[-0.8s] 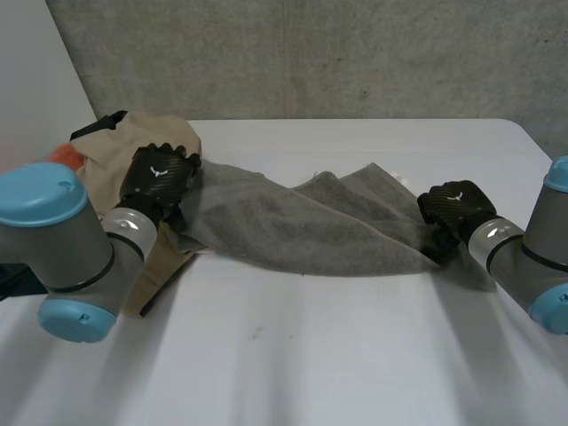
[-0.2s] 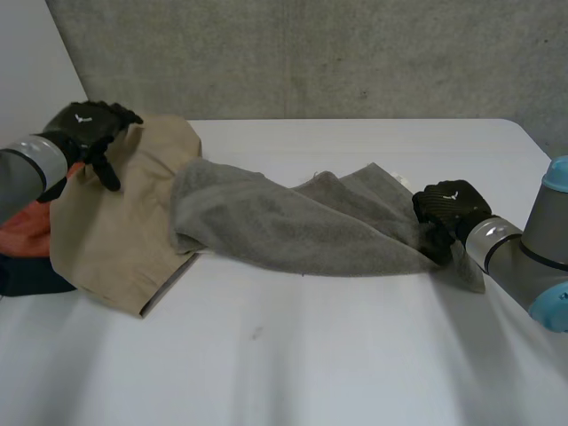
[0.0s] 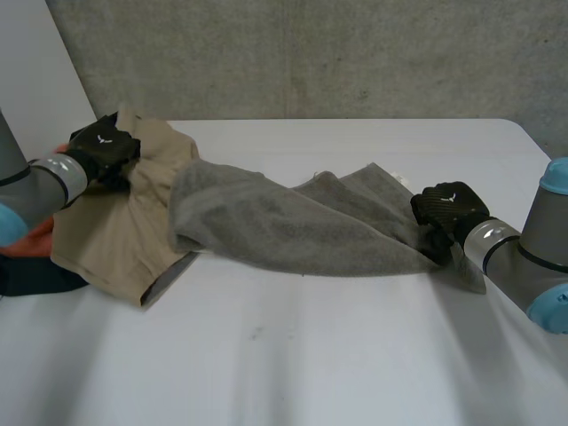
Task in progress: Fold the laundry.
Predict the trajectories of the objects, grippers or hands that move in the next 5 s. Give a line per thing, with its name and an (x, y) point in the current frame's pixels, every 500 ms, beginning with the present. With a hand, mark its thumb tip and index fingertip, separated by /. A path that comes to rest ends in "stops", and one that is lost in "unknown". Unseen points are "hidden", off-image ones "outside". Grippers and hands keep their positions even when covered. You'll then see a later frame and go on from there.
gray towel: (324, 224) (318, 226) (316, 226) (316, 224) (319, 208) (321, 193) (324, 178) (311, 178) (294, 199) (276, 192) (269, 166)
khaki shorts: (128, 211) (67, 142) (75, 178) (71, 173) (72, 178) (74, 183) (75, 188) stops
left robot hand: (125, 186)/(137, 158) outside (66, 130)/(89, 51) (165, 231)/(185, 195) (189, 220)/(213, 173) (212, 208)/(242, 151) (236, 197)/(271, 129) (239, 164)/(257, 131) (221, 143)/(232, 118) (226, 98)/(236, 75) outside
right robot hand: (427, 251)/(421, 224) (426, 252)/(414, 226) (430, 235)/(414, 215) (444, 209)/(430, 193) (438, 152)/(425, 133) (432, 95)/(420, 73) (426, 37)/(415, 13) (435, 89)/(425, 71) (430, 157)/(421, 106) (398, 239)/(388, 163) (388, 253)/(387, 209)

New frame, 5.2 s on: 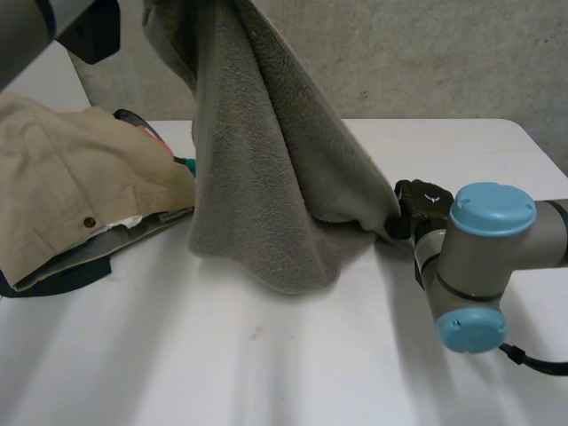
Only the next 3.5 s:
gray towel: (271, 155) (342, 197) (337, 153) (333, 108) (336, 75) (339, 42) (342, 9) (342, 180)
left robot hand: outside (156, 144)/(163, 125) (160, 107)/(166, 88) (163, 71)/(168, 51) outside outside outside (186, 180)/(193, 163)
right robot hand: (393, 231)/(399, 211) (563, 133)/(556, 115) (541, 114)/(536, 95) (520, 96)/(516, 75) outside outside outside (513, 201)/(503, 186)

